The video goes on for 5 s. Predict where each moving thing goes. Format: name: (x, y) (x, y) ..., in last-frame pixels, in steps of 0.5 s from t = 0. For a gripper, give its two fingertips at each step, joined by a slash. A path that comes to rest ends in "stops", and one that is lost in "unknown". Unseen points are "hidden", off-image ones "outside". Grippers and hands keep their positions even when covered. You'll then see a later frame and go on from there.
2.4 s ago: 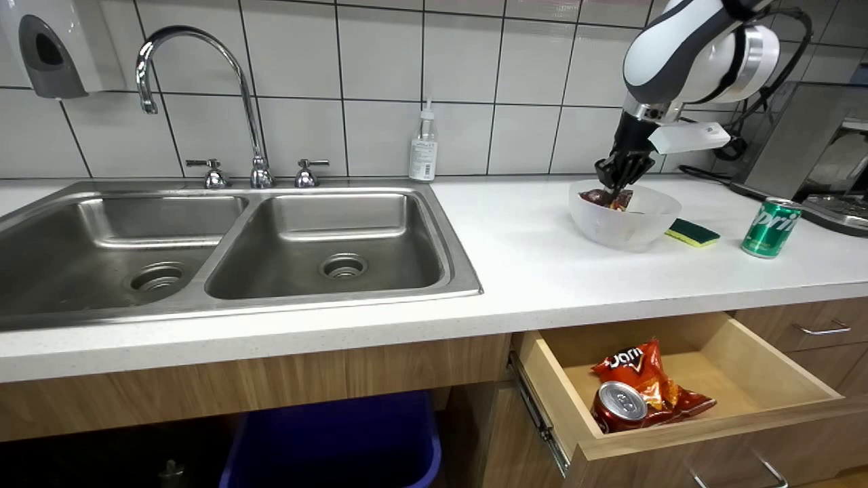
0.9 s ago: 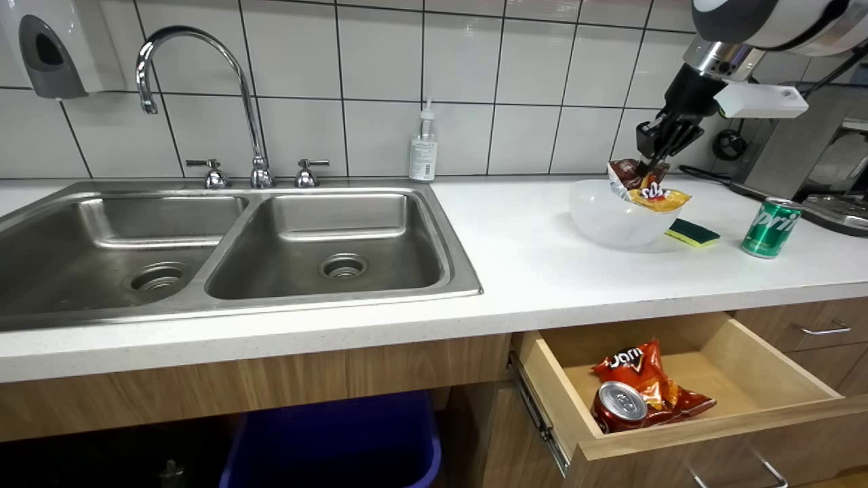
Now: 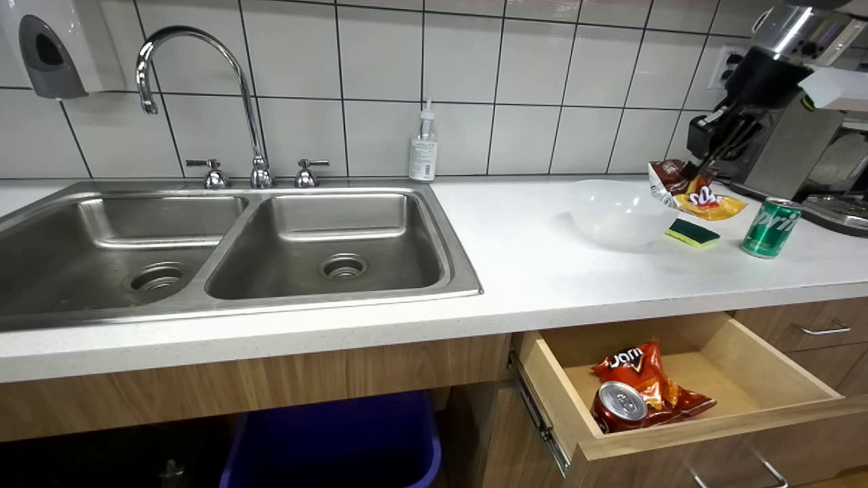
brown and yellow Fritos bag: (693, 191) (725, 208) (754, 236) (769, 267) (773, 294) (773, 319) (760, 336) (747, 346) (745, 354) (734, 365) (704, 392)
gripper: (689, 177)/(688, 177) (719, 191)/(719, 191) (745, 219)/(745, 219) (758, 248)/(758, 248) (761, 277)/(761, 277) (758, 301)/(758, 301) (744, 317)/(744, 318) (730, 330)/(729, 330) (730, 337)/(730, 337) (732, 338)/(724, 342) (746, 328)/(714, 345)

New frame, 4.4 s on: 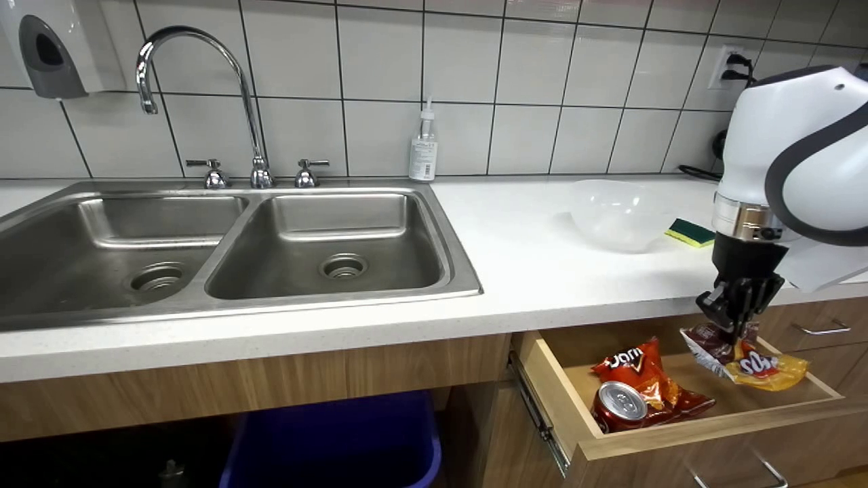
brown and yellow Fritos bag: (742, 358) (704, 392) stops
gripper: (730, 339)/(727, 341) (743, 330)/(716, 345) (759, 330)/(717, 352) (781, 346)/(736, 369) (803, 366)/(756, 387) (830, 382)/(787, 406) (850, 403)/(811, 433) (861, 419)/(828, 455) (858, 422)/(828, 460) (863, 437)/(833, 477) (844, 442)/(811, 481)

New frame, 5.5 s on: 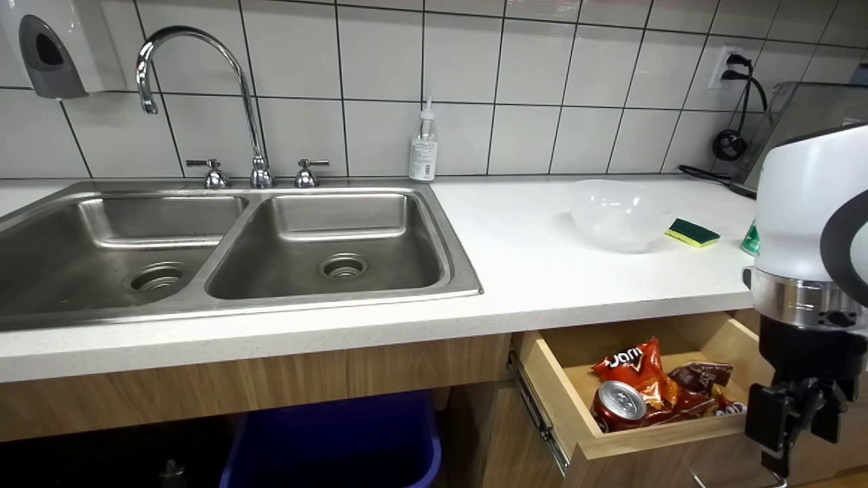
brown and yellow Fritos bag: (704, 390) (698, 384) (689, 374) (681, 365) (674, 357) (666, 349) (657, 342) (650, 336) (644, 331) hidden hidden
wooden drawer with metal handle: (685, 397) (680, 394) (674, 389) (668, 384) (662, 380) (657, 376) (652, 372) (647, 367) (643, 363) (639, 360) (637, 359)
red Doritos bag: (648, 382) (644, 378) (636, 370) (629, 361) (622, 353) (615, 347) (608, 339) (602, 334) (597, 329) (591, 324) (590, 323)
red soda can: (617, 409) (612, 403) (604, 392) (596, 382) (590, 373) (583, 365) (577, 357) (572, 349) (568, 343) (563, 337) (562, 335)
gripper: (818, 437)/(778, 471) (806, 429)/(761, 459) (790, 416)/(743, 442) (773, 402)/(725, 424) (764, 395)/(716, 416) (748, 384)/(699, 403) (734, 379)/(683, 395) (720, 372)/(670, 388) (710, 363)/(661, 378) (700, 355)/(650, 368) (697, 353)/(647, 365)

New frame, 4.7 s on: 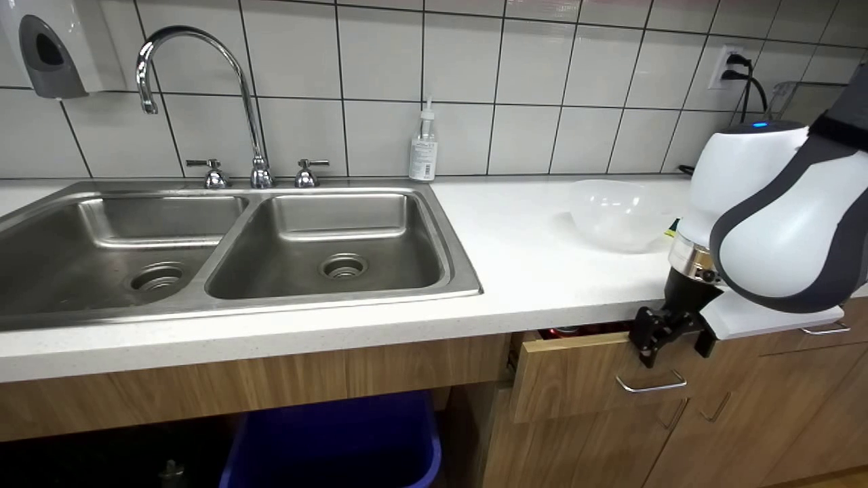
gripper: (697, 353)/(647, 365) (697, 353)/(647, 365) (698, 354)/(647, 365) (698, 354)/(647, 365) (698, 355)/(647, 365) (698, 355)/(647, 365) (698, 355)/(647, 365) (698, 353)/(649, 365) (699, 351)/(651, 364) (709, 329)/(662, 342) (704, 288)/(658, 298)

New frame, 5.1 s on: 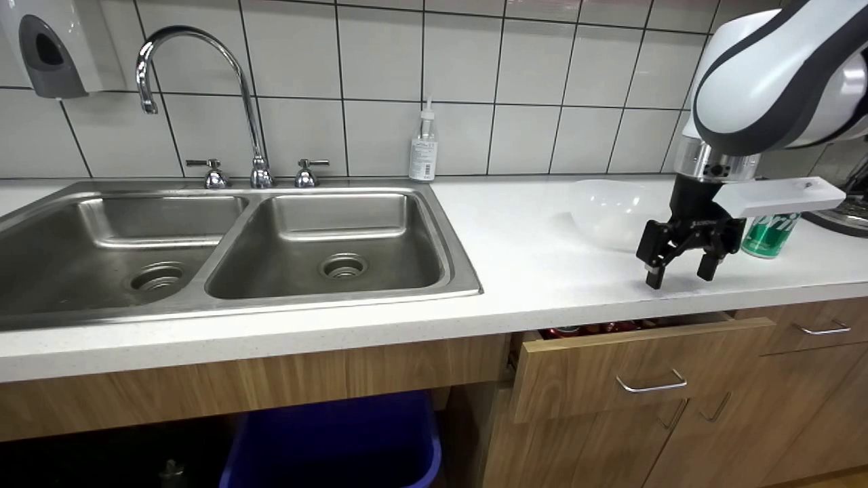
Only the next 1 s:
gripper: (701, 278)/(655, 288) (694, 257)/(649, 264) (693, 241)/(648, 248)

